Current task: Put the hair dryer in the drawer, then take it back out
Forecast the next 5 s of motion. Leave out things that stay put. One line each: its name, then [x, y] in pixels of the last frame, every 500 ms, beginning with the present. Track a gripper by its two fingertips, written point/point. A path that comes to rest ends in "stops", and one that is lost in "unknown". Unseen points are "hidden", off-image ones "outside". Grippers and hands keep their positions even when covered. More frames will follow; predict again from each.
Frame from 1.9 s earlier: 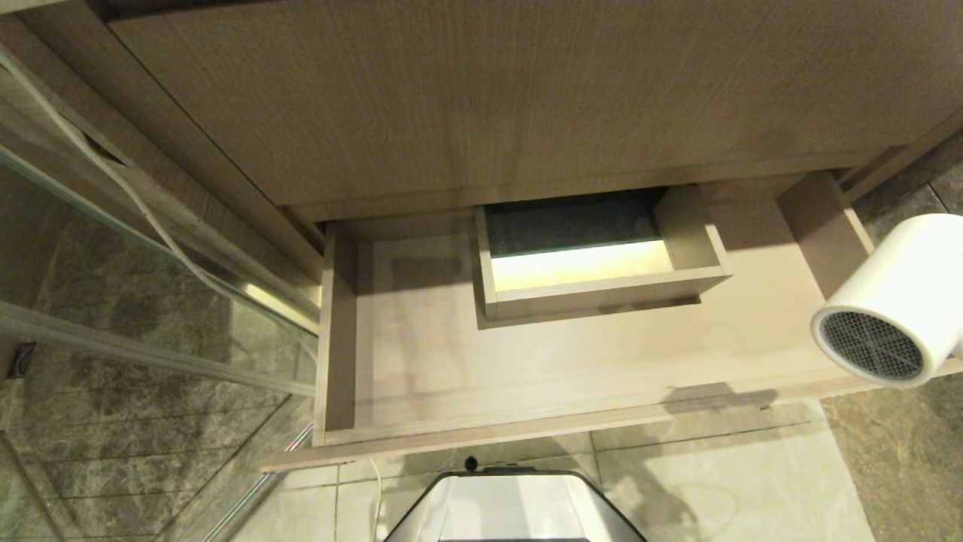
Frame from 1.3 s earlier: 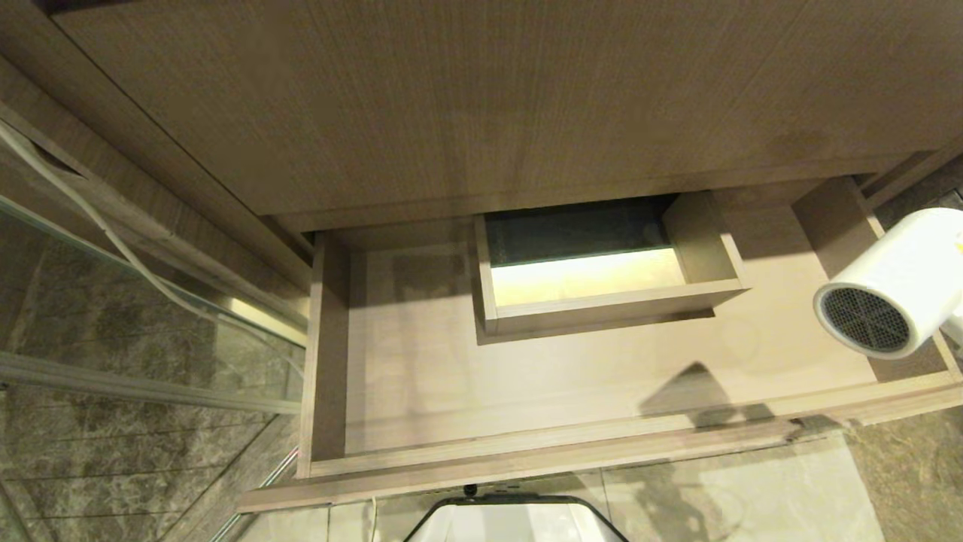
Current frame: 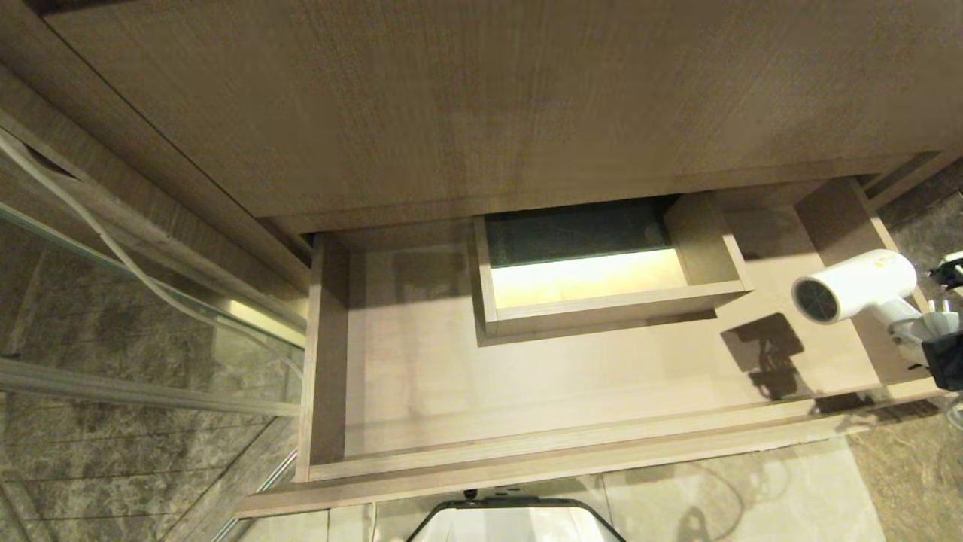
white hair dryer: [870, 297] [858, 266] [821, 270] [791, 282] [791, 282] [791, 282] [791, 282] [791, 282] [791, 282] [791, 280] [788, 274]
robot's right gripper: [903, 357]/[943, 347] [866, 296]/[901, 287] [827, 298]/[857, 290] [800, 309]/[845, 295] [826, 293]/[873, 280] [872, 286]/[874, 285] [933, 298]/[936, 298] outside outside [952, 475]/[954, 474] [923, 436]/[925, 435]

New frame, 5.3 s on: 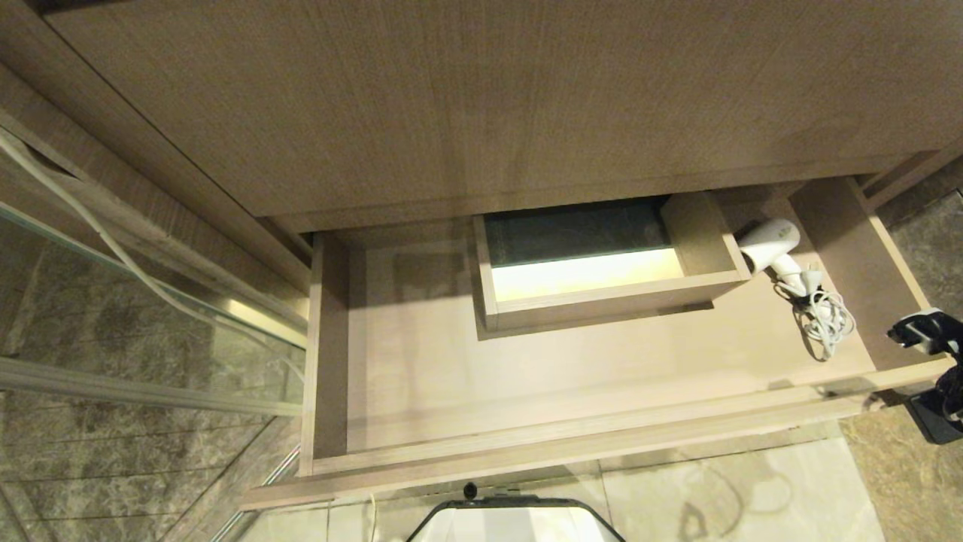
wooden drawer: [614, 336] [600, 282] [587, 227] stops
robot's right gripper: [917, 413]/[919, 412] [913, 283]/[915, 283] [907, 279]/[909, 279] [931, 313]/[934, 313] outside outside outside outside outside outside outside

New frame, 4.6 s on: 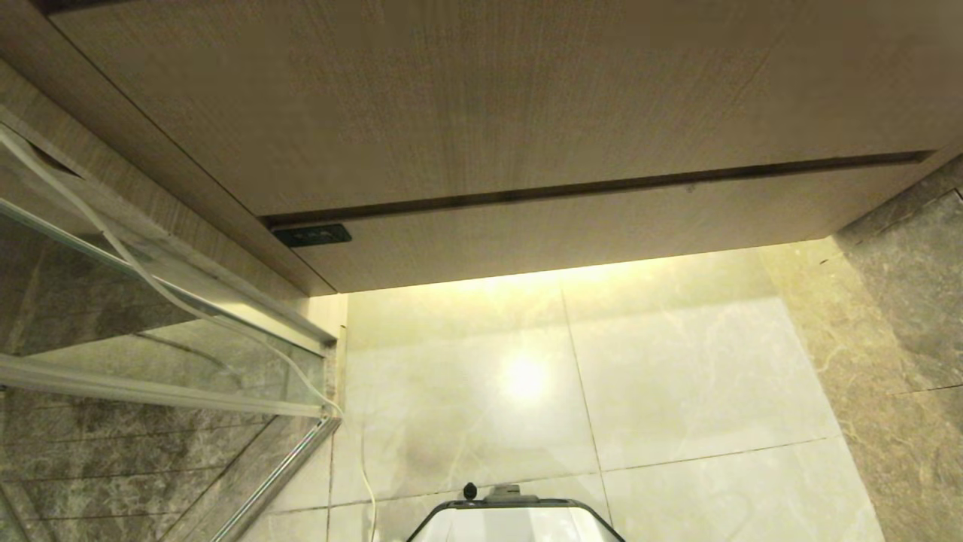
robot's right gripper: outside [932, 214]/[933, 214] [772, 265]/[773, 264] [761, 288]/[762, 287] [739, 279]/[754, 254] [702, 248]/[738, 204] [691, 256]/[721, 192] [674, 270]/[694, 200] [677, 268]/[693, 198] [671, 260]/[687, 194] [666, 250]/[685, 185]

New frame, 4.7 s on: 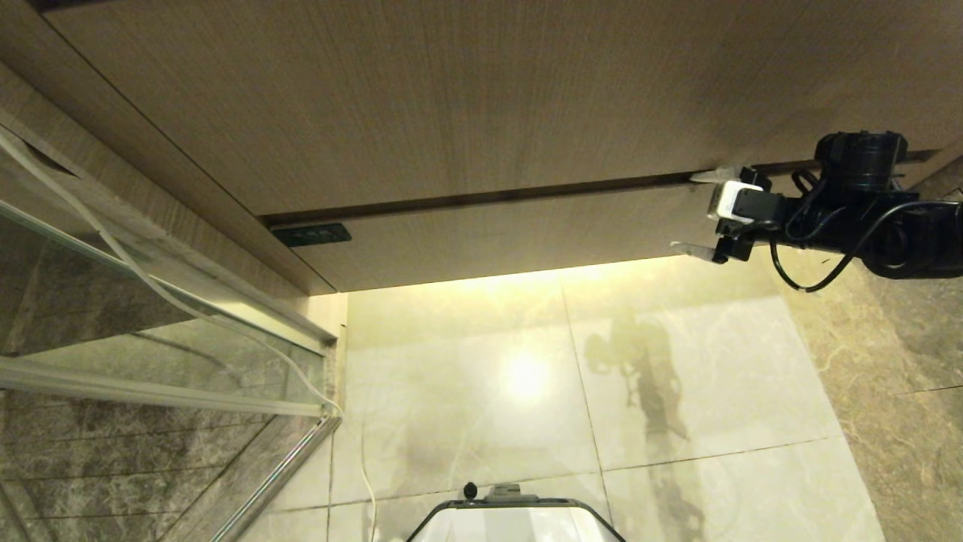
white hair dryer: hidden hidden hidden hidden hidden [764, 229] [778, 253] [790, 277] [794, 286] stops
wooden drawer: [587, 223] [587, 225] [587, 227] [590, 238] [594, 259] [600, 286] [610, 320] [617, 345] [620, 355] stops
robot's right gripper: [669, 252]/[687, 187] [668, 257]/[689, 195] [677, 269]/[702, 212] [683, 278]/[710, 220] [697, 307]/[723, 247] [753, 359]/[780, 289] [873, 448]/[936, 374] [897, 358]/outside [889, 346]/outside [831, 310]/[901, 284] [796, 313]/[852, 292]

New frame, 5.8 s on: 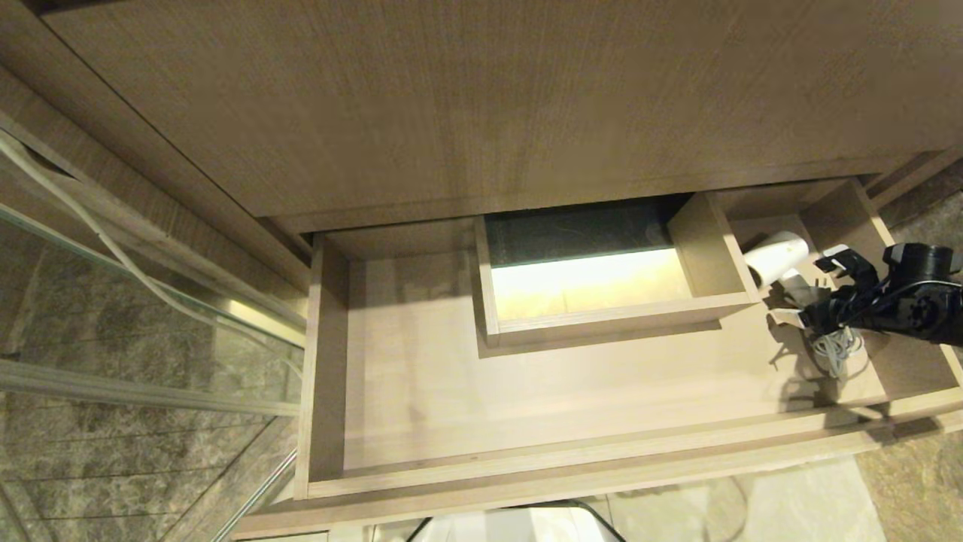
white hair dryer: [794, 286] [801, 285] [815, 283] [830, 282] [847, 264] [875, 246] [896, 213] [910, 202] [923, 207] [936, 217] [944, 232]
robot's right gripper: [774, 323]/[821, 304] [791, 311]/[813, 303] [816, 293]/[830, 287] [842, 280]/[858, 274] [870, 270]/[888, 263] [929, 248]/[952, 239] outside outside outside outside outside

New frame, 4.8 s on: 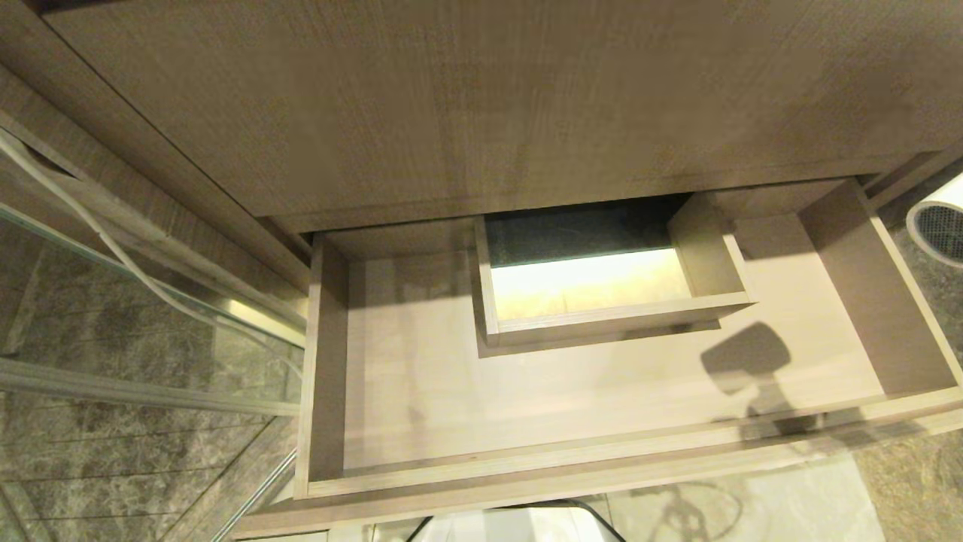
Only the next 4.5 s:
white hair dryer: [943, 223] [946, 245] [948, 255] [948, 251] [948, 251] [948, 250] [939, 238] [918, 208] [896, 178] [829, 144]
wooden drawer: [620, 355] [610, 355] [597, 358] [591, 366] [589, 377] [587, 388] [586, 401] [588, 418] [591, 434] [591, 441]
robot's right gripper: outside outside outside outside outside outside outside outside outside [930, 95]/[955, 75]

